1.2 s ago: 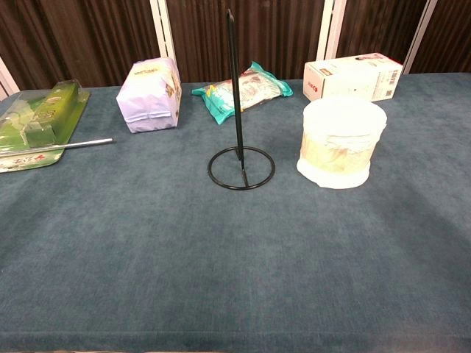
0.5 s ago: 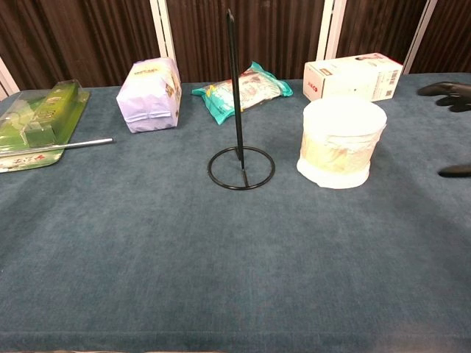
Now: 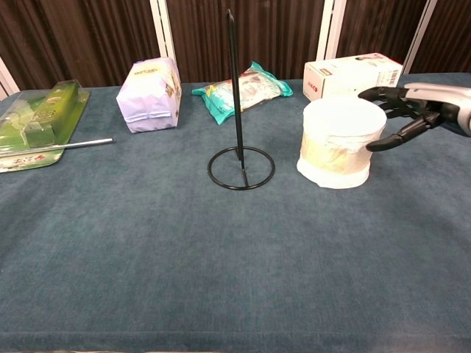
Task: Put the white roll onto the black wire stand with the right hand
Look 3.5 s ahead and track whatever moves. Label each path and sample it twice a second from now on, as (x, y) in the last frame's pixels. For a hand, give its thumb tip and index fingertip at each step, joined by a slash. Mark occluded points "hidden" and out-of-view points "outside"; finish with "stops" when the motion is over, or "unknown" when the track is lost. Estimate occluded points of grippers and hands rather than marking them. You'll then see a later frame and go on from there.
white paper roll: (341, 141) (341, 138) (340, 48) (297, 0) (250, 3) (237, 12) (238, 47) (233, 144)
right robot hand: (366, 147)/(358, 96) (346, 138)/(349, 94) outside outside outside outside (238, 13)/(254, 5) (252, 13)/(267, 0)

